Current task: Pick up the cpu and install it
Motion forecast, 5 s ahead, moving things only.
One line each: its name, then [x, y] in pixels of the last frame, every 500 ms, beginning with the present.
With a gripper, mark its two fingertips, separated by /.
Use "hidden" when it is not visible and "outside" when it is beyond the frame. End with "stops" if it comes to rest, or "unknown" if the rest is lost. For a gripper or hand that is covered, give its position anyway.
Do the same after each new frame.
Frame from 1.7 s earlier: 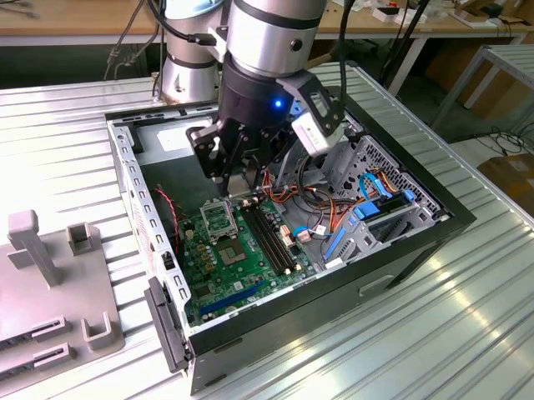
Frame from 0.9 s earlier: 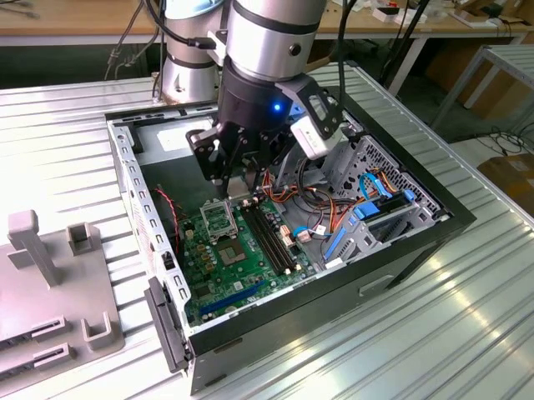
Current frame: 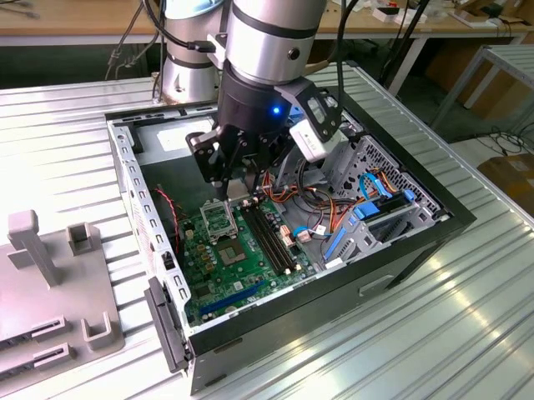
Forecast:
silver square CPU: [237, 189] [237, 190] [237, 191] [237, 191] [237, 192] [236, 193] [236, 196] [235, 198] stops
gripper: [247, 189]/[222, 195] [247, 190]/[221, 196] [247, 190]/[221, 197] [247, 190]/[221, 197] [247, 191]/[221, 197] [246, 193]/[221, 199] [245, 195]/[221, 202] [245, 197]/[220, 204] stops

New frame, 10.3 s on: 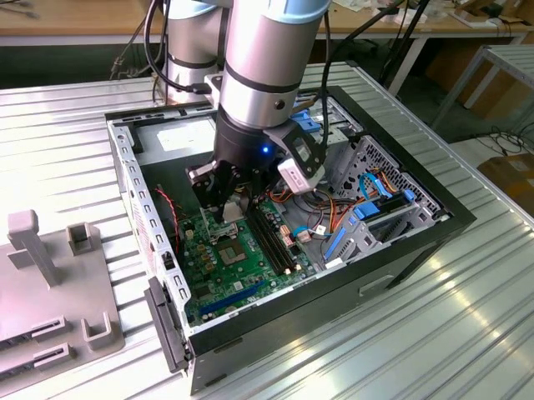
silver square CPU: [232, 212] [231, 213] [231, 214] [231, 215] [231, 215] [231, 216] [231, 216] [231, 217] [231, 217] [231, 220] [232, 224]

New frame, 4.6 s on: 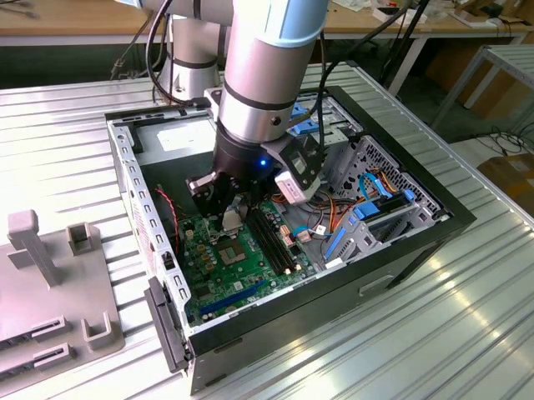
silver square CPU: [231, 220] [232, 225] [233, 230] [233, 235] [233, 240] [233, 244] [233, 246] stops
gripper: [241, 218]/[218, 225] [241, 223]/[218, 229] [242, 228]/[220, 235] [243, 232]/[220, 239] [244, 236]/[222, 243] [243, 241]/[222, 249] [241, 244]/[220, 251] stops

